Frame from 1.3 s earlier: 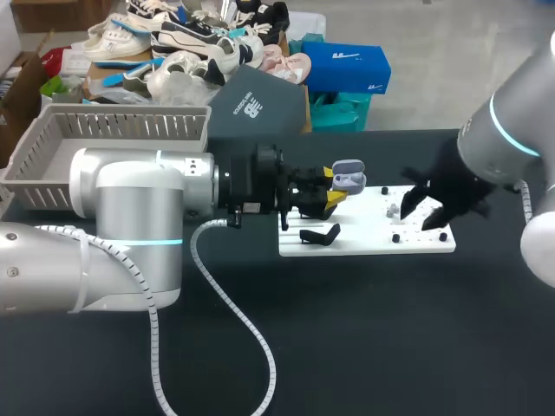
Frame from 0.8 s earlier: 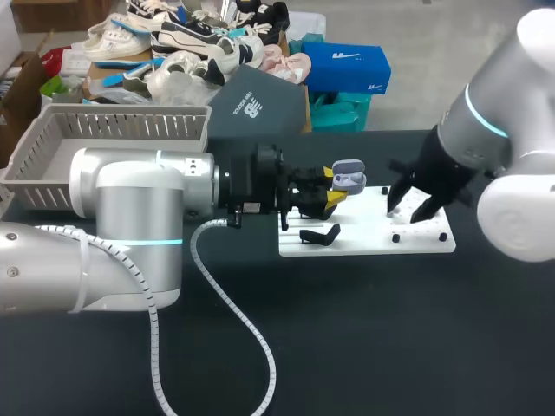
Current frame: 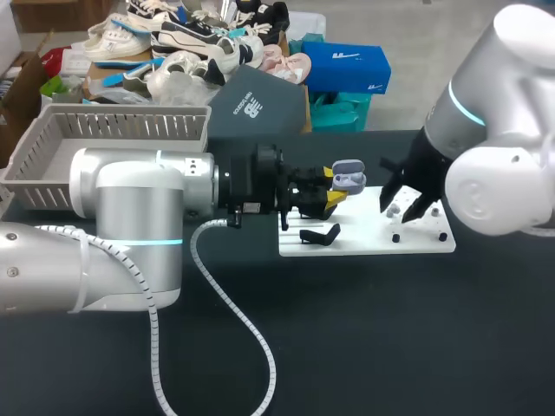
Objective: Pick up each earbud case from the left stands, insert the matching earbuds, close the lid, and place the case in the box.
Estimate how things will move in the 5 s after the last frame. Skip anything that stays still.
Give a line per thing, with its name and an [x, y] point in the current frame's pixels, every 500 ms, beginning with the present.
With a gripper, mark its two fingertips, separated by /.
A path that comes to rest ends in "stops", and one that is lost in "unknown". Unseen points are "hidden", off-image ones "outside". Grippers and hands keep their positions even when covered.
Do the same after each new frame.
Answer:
lavender earbud: [393, 211] [393, 211] [392, 211] [393, 210] [402, 209] [411, 208] [395, 198] [366, 185] [348, 180] [340, 180] [340, 181]
robot's right gripper: [386, 211]/[404, 220] [386, 211]/[403, 219] [387, 212]/[400, 218] [389, 214]/[397, 217] [390, 208]/[398, 212] [406, 209]/[414, 213] [400, 201]/[409, 202] [374, 182]/[382, 179] [348, 177]/[355, 172] [339, 178]/[346, 173] [342, 179]/[349, 174]

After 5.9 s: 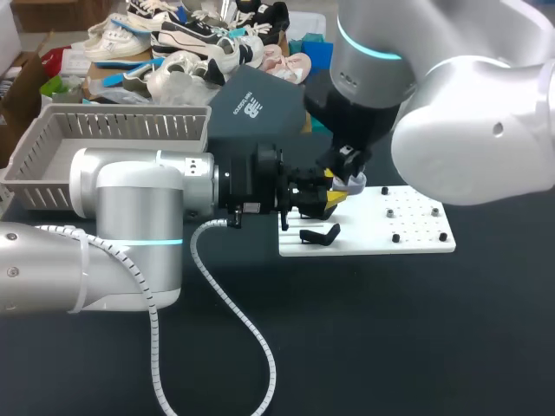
robot's right gripper: [345, 179]/[351, 173] [344, 180]/[350, 175] [344, 180]/[350, 174] [343, 182]/[349, 176] [343, 182]/[350, 177] [342, 183]/[351, 176] [342, 182]/[351, 175] [341, 181]/[350, 174] [339, 178]/[350, 169] [347, 173]/[360, 165] [358, 189]/[367, 183]

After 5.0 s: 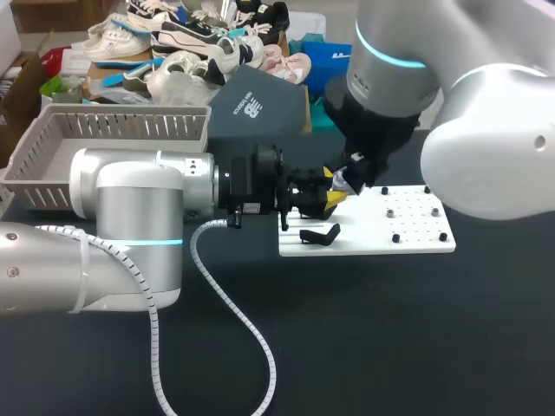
lavender earbud case: [349, 179] [349, 179] [349, 179] [349, 179] [349, 179] [349, 179] [349, 179] [345, 179] [313, 158] [238, 140] [181, 142]
robot's left gripper: [344, 181]/[346, 194] [344, 181]/[346, 194] [344, 181]/[346, 194] [344, 181]/[346, 194] [344, 181]/[346, 194] [344, 181]/[346, 194] [344, 181]/[346, 194] [344, 181]/[346, 194] [310, 155]/[313, 168] [228, 134]/[232, 146] [160, 138]/[166, 149]
robot's right gripper: [358, 189]/[367, 183] [355, 188]/[360, 185] [352, 183]/[357, 180] [351, 174]/[356, 171] [363, 145]/[367, 143] [353, 151]/[357, 149] [348, 158]/[353, 156] [353, 163]/[363, 160] [381, 162]/[398, 160] [396, 172]/[413, 172] [396, 181]/[412, 181]

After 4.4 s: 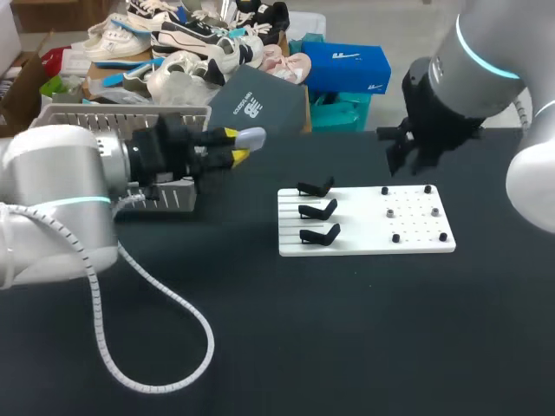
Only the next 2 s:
lavender earbud case: [250, 140] [192, 142] [158, 143] hidden hidden
robot's left gripper: [244, 139]/[248, 151] [168, 131]/[174, 143] [147, 143]/[153, 153] [150, 127]/[167, 151] [176, 118]/[199, 155]
robot's right gripper: [396, 171]/[412, 170] [397, 179]/[412, 180] [389, 181]/[405, 182] [386, 183]/[403, 183] [424, 194]/[439, 194]

